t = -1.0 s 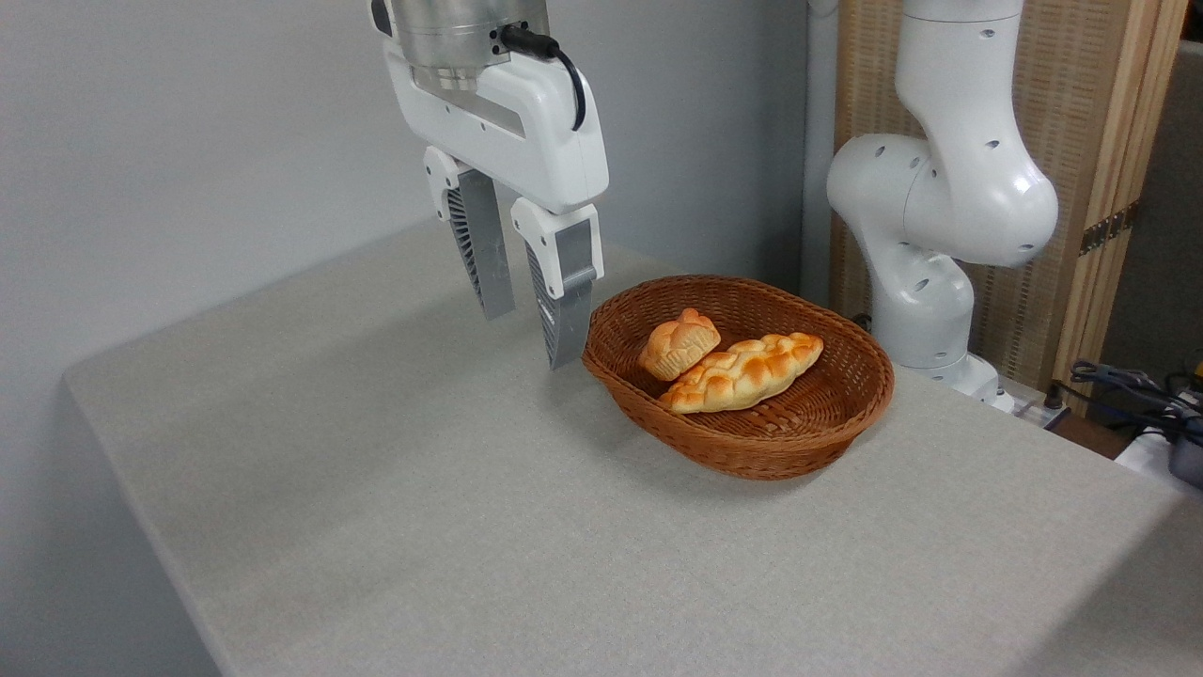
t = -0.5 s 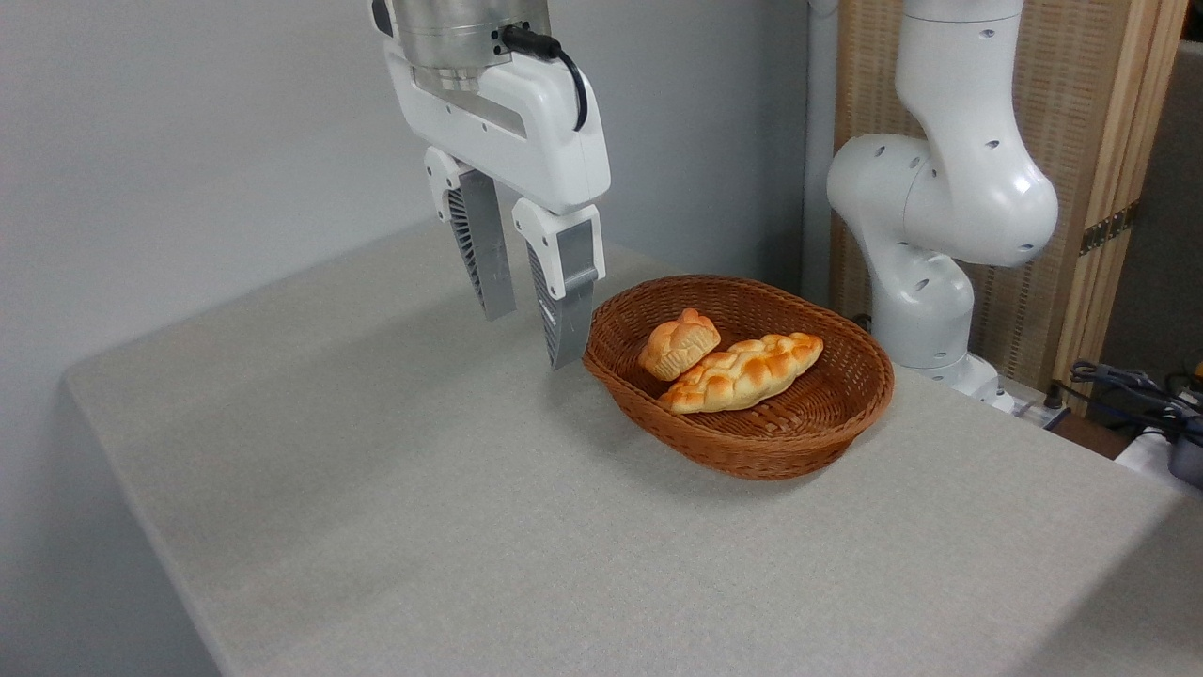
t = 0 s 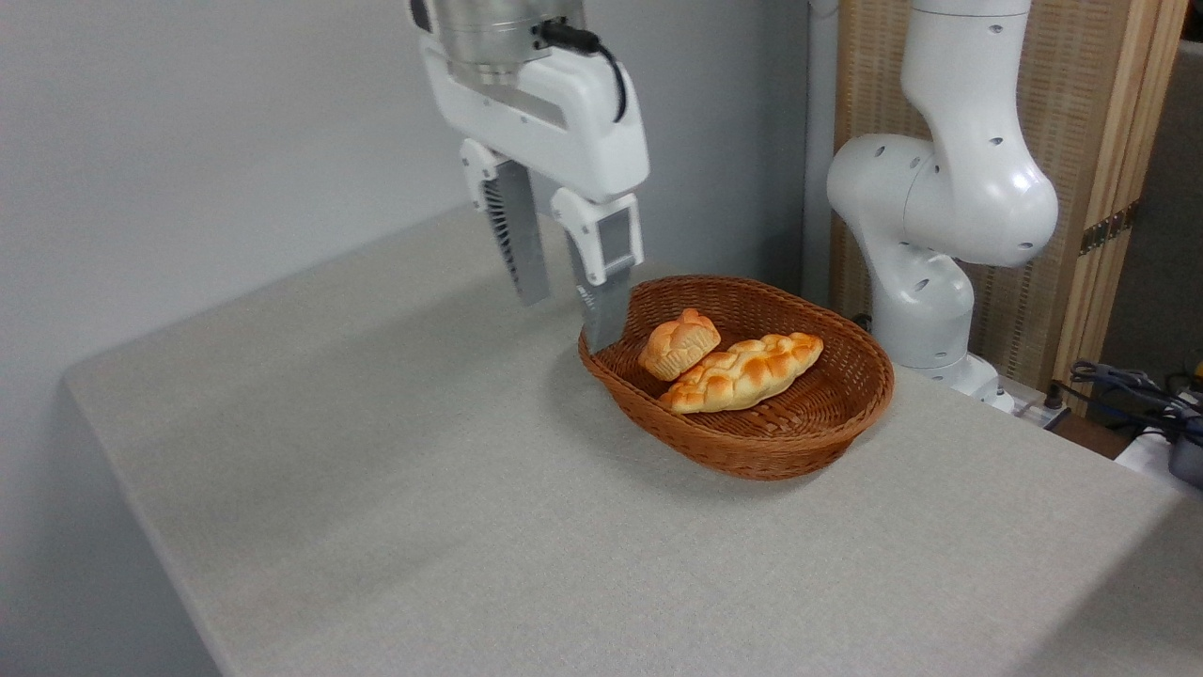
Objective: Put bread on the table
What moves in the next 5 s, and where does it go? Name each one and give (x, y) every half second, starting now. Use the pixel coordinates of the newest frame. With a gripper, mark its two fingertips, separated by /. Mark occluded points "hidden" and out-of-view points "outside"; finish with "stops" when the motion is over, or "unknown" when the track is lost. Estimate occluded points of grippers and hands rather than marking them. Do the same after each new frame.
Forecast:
round bread roll: (679, 344) (679, 344) (679, 344) (679, 344) (682, 341) (674, 336) (664, 330) (630, 335) (514, 386) (466, 449) (482, 487)
robot gripper: (534, 301)/(601, 348) (615, 282)/(682, 325) (645, 271)/(709, 312) (643, 297)/(685, 333) (676, 328)/(712, 361) (675, 326)/(709, 357) (663, 315)/(695, 346) (628, 316)/(657, 346) (512, 366)/(536, 396) (461, 418)/(488, 449) (456, 381)/(503, 427)

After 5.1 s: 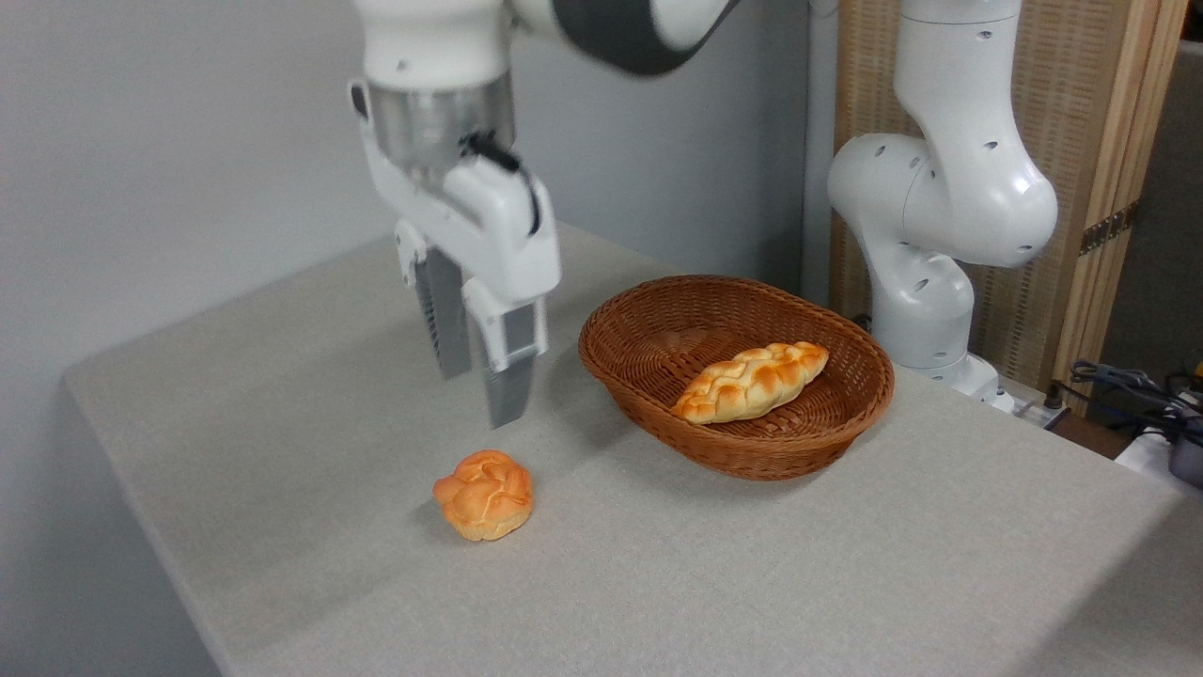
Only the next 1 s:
robot gripper: (455, 374)/(506, 423) (438, 318)/(515, 363) (454, 327)/(528, 371)

